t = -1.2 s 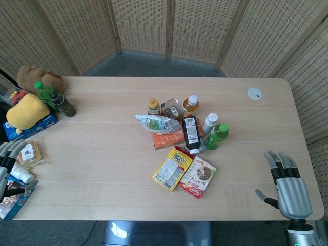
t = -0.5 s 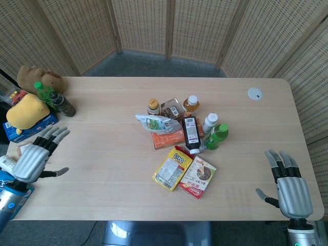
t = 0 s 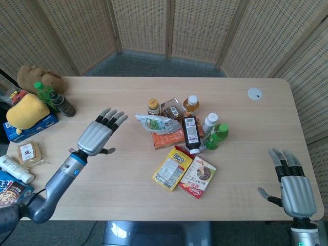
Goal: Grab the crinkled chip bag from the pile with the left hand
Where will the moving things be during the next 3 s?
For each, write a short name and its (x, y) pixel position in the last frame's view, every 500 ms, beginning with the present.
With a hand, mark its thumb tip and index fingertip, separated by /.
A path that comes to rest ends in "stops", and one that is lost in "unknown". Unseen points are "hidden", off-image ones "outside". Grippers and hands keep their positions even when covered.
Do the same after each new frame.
crinkled pale blue chip bag: (158, 124) (159, 124) (159, 125) (156, 127) (154, 130) (152, 125) (146, 116)
left robot hand: (115, 149)/(128, 116) (137, 142)/(150, 110) (151, 139)/(165, 111) (153, 137)/(163, 118) (153, 135)/(159, 124) (151, 132)/(158, 118) (142, 127)/(151, 108)
right robot hand: (258, 188)/(269, 150) (261, 186)/(273, 148) (264, 184)/(278, 146) (265, 182)/(279, 145) (264, 183)/(278, 145) (263, 185)/(275, 146) (261, 186)/(273, 147)

